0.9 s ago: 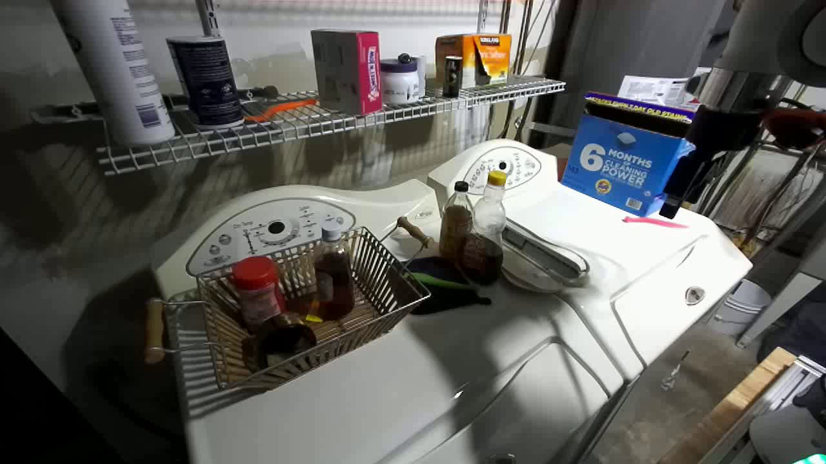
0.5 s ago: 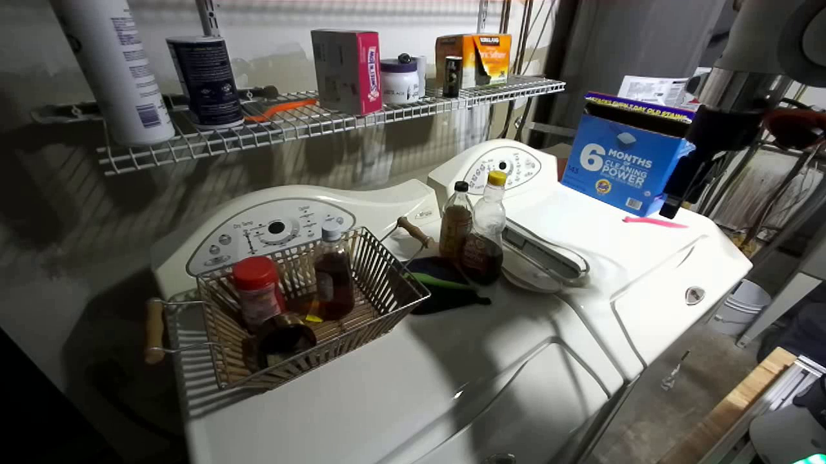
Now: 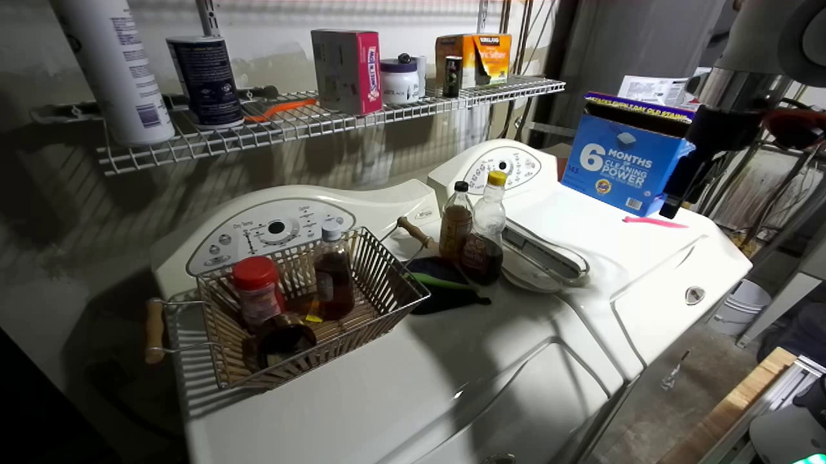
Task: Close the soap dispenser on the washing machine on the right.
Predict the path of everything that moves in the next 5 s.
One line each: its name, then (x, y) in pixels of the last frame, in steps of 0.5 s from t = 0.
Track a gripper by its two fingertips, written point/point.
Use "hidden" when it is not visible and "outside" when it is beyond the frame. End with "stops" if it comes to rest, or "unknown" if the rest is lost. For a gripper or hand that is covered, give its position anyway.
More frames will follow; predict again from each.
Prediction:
gripper: (689, 201)/(668, 216) (677, 199)/(655, 218) (650, 213)/(614, 236) (605, 215)/(566, 240) (589, 214)/(553, 241) (590, 229)/(557, 260) (565, 249)/(531, 277) (546, 252)/(513, 279) (545, 260)/(513, 286) (548, 263)/(516, 288) (550, 256)/(520, 283)

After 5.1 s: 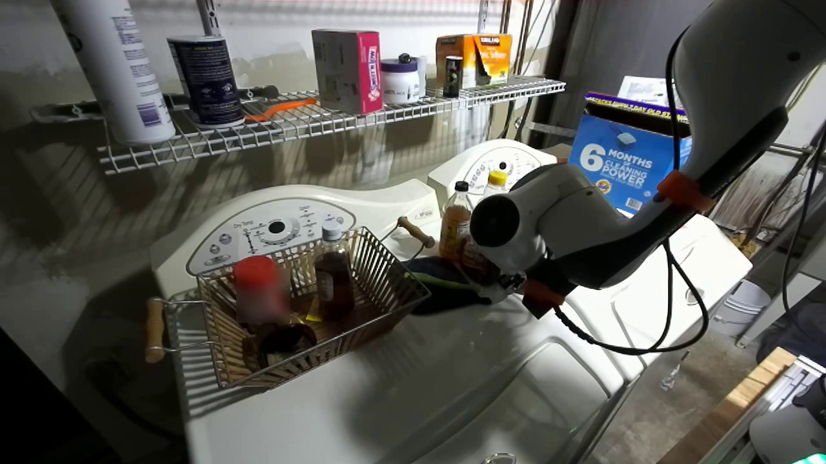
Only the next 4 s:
gripper: (551, 255)/(521, 282) (558, 245)/(527, 272) (565, 232)/(533, 257) (580, 232)/(547, 256) (592, 227)/(557, 250) (597, 227)/(563, 251) (576, 220)/(542, 244) (571, 211)/(543, 236) (574, 221)/(555, 245)

